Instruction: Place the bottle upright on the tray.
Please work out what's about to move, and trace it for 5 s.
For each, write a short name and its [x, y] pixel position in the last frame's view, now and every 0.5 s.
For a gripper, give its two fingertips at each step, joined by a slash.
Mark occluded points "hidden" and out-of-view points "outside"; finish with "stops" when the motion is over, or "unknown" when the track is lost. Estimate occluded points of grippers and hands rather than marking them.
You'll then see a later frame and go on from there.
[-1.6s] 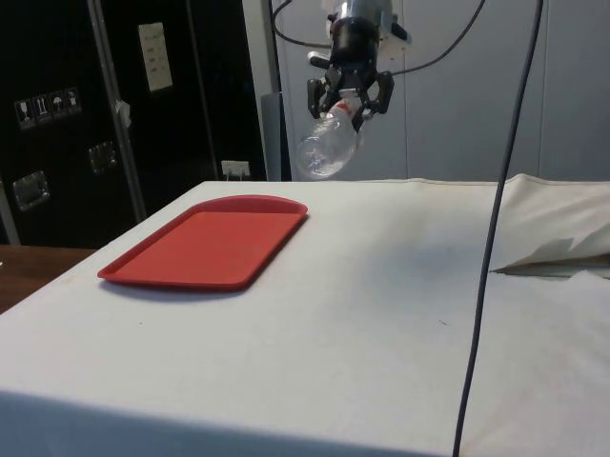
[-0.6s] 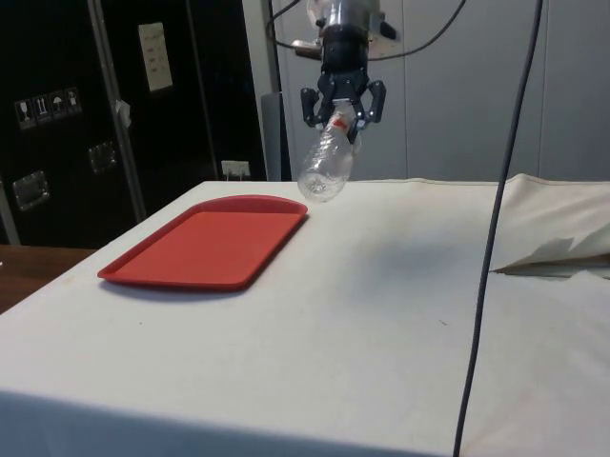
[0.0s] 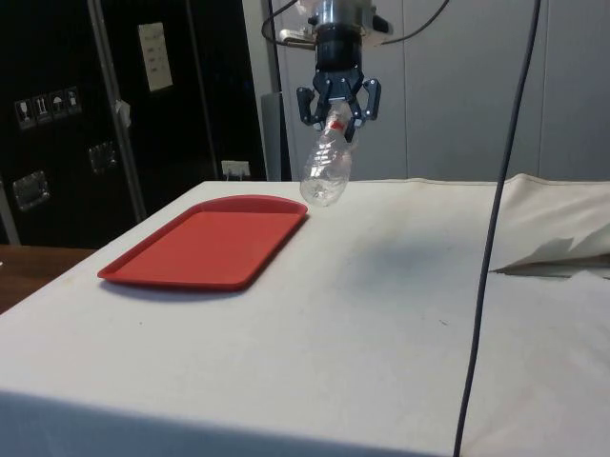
clear plastic bottle: [328, 157] [330, 148] [331, 139] [333, 131] [332, 128] [325, 127] [318, 125] [315, 123] stops
black two-finger gripper: [327, 136]/[348, 141] [326, 126]/[349, 131] [326, 117]/[349, 121] [325, 109]/[349, 113] [324, 105]/[346, 108] [318, 104]/[340, 107] [312, 102]/[332, 106] [309, 101]/[329, 104] [306, 100]/[325, 102] stops

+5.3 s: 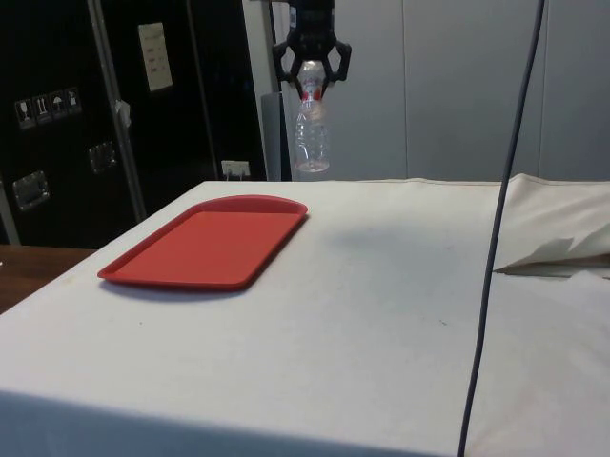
clear plastic bottle: [312, 120] [311, 120] [310, 121] [310, 120] [310, 120] [310, 120] [309, 119] [308, 119] [306, 118] [303, 118] [299, 117]
black two-finger gripper: [301, 99]/[320, 99] [299, 100]/[319, 98] [297, 101]/[317, 98] [297, 101]/[316, 97] [296, 102]/[315, 96] [295, 102]/[313, 96] [294, 102]/[311, 96] [292, 102]/[309, 95] [290, 102]/[306, 95] [288, 103]/[302, 95] [285, 103]/[298, 94]

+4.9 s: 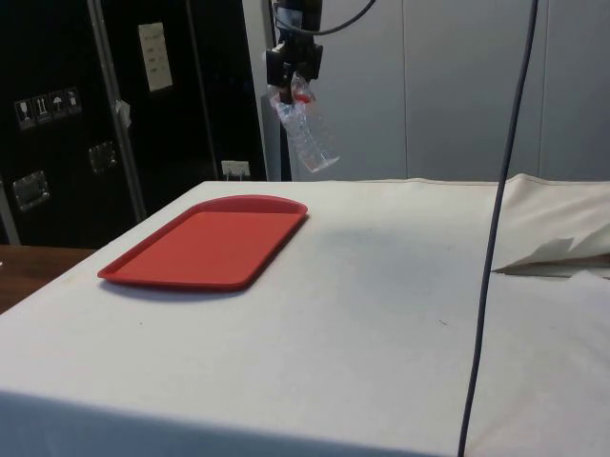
clear plastic bottle: [300, 117] [296, 115] [293, 114] [288, 113] [271, 114] [251, 117] [237, 122] [219, 122] [209, 121] [205, 121] [202, 120]
black two-finger gripper: [286, 103]/[299, 94] [283, 103]/[295, 94] [281, 103]/[291, 94] [278, 103]/[287, 94] [262, 105]/[272, 96] [242, 108]/[253, 99] [227, 114]/[239, 106] [208, 114]/[220, 106] [197, 114]/[210, 106] [195, 114]/[206, 106] [191, 113]/[203, 104]

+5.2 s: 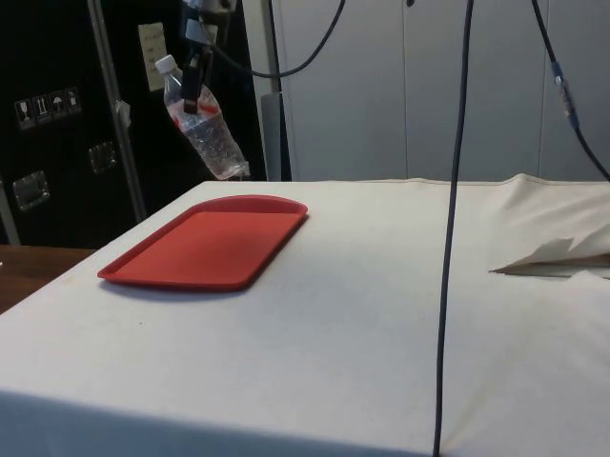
clear plastic bottle: [200, 119] [190, 120] [187, 122] [186, 126] [184, 131] [183, 137] [185, 144] [188, 151] [190, 155] [191, 160] [192, 167]
black two-finger gripper: [190, 112]/[201, 104] [180, 113]/[193, 105] [179, 114]/[192, 106] [178, 119]/[192, 110] [177, 123]/[191, 114] [177, 129]/[191, 121] [180, 137]/[193, 128] [184, 143]/[197, 134] [186, 147]/[199, 138] [187, 153]/[200, 143] [189, 159]/[202, 149]

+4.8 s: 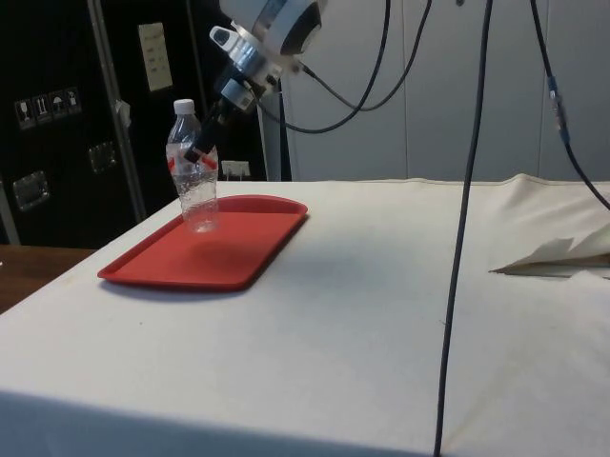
clear plastic bottle: [193, 167] [192, 167] [193, 170] [194, 174] [196, 176] [197, 177] [198, 179] [198, 181] stops
black two-finger gripper: [190, 159]/[202, 149] [189, 159]/[201, 149] [190, 163]/[202, 153] [191, 167]/[203, 157] [192, 169]/[205, 159] [194, 171]/[206, 160] [194, 172]/[207, 161] stops

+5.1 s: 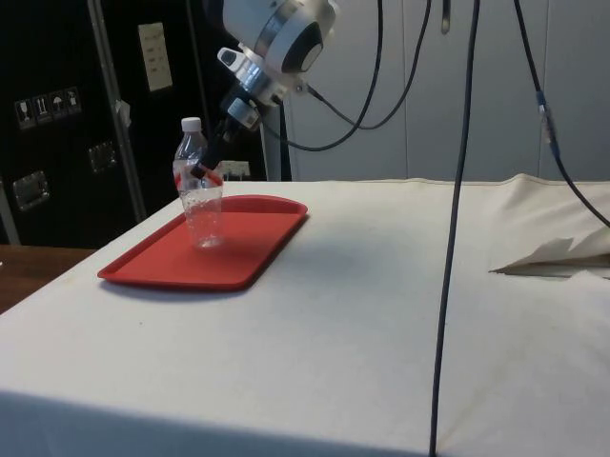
black two-finger gripper: [196, 175]/[209, 165] [195, 175]/[207, 164] [193, 174]/[206, 164] [193, 175]/[205, 165] [193, 176]/[205, 166] [192, 177]/[205, 164] [191, 178]/[206, 162] [188, 172]/[204, 155] [186, 164]/[202, 147] [181, 152]/[198, 136] [174, 136]/[193, 121]

